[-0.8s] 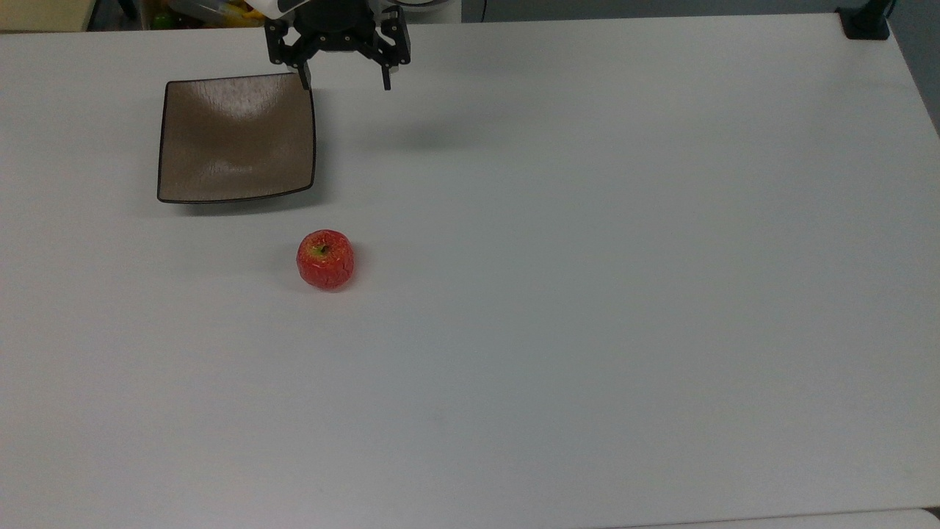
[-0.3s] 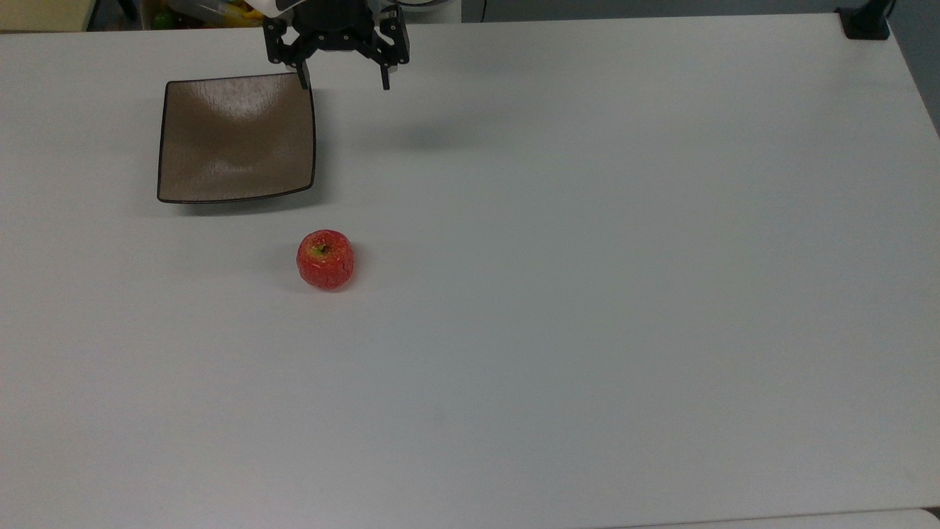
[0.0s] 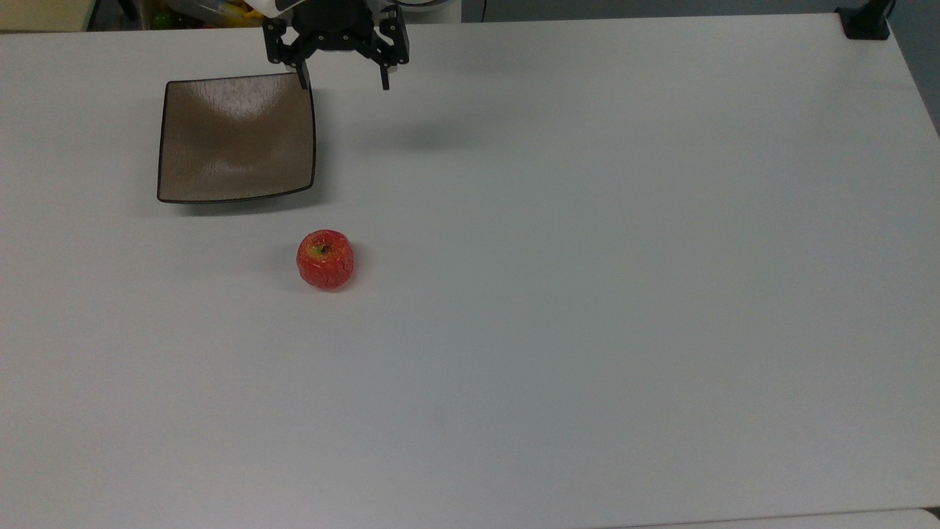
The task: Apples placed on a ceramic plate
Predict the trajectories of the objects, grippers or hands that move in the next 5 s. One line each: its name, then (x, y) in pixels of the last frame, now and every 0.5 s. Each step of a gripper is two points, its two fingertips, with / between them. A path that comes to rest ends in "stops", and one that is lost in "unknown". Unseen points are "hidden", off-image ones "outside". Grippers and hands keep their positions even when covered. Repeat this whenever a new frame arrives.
red apple: (326, 260) (326, 260) (326, 260) (326, 260) (326, 260) (323, 261) (306, 254) (283, 199) (268, 158) (253, 129) (248, 128)
gripper: (309, 83)/(382, 84) (276, 134)/(351, 137) (273, 196)/(345, 202) (273, 233)/(341, 240) (285, 243)/(351, 249) (287, 254)/(342, 262) (287, 258)/(333, 265) (249, 190)/(300, 198) (249, 153)/(296, 156) (231, 153)/(283, 149) (221, 152)/(287, 147)

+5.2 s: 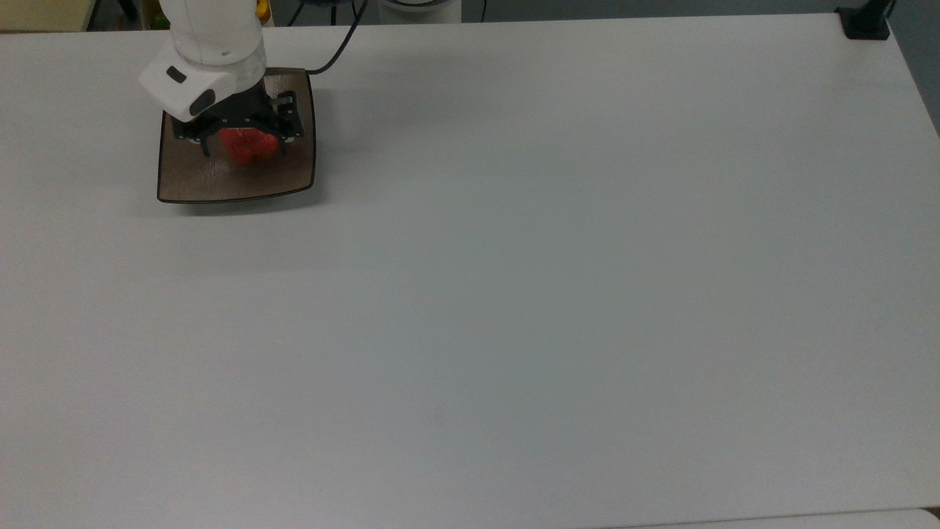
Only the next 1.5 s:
red apple: (248, 137) (248, 137) (233, 139) (225, 140)
gripper: (213, 150)/(280, 149) (237, 119)/(306, 132) (298, 96)/(372, 102) (334, 88)/(408, 91)

